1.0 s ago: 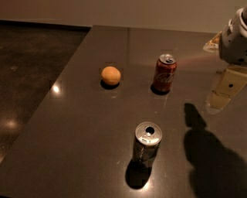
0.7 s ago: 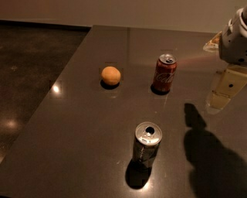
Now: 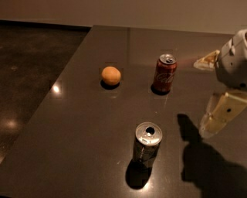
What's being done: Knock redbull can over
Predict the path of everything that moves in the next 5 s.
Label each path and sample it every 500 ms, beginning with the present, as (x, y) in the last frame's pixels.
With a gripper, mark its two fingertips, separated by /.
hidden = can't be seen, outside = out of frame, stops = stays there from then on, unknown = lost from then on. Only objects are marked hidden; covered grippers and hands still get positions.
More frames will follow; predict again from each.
slim Red Bull can: (147, 145) (147, 145) (147, 145) (147, 145) (147, 145) (146, 144) (148, 136) (151, 127) (150, 122) (149, 120) (148, 119)
robot gripper: (194, 65)/(203, 137) (183, 84)/(195, 163) (164, 97)/(178, 183) (152, 102)/(162, 187) (146, 103)/(153, 188) (139, 116)/(142, 168) (141, 115)/(141, 148) (144, 107)/(143, 137) (141, 101)/(141, 131) (142, 104)/(141, 132) (141, 105)/(140, 131)

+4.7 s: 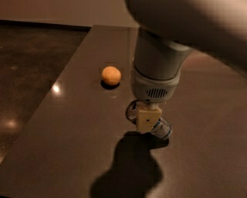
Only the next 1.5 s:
robot gripper: (142, 105)/(141, 132) (141, 105)/(140, 131) (140, 105)/(139, 129) (140, 104)/(138, 128)

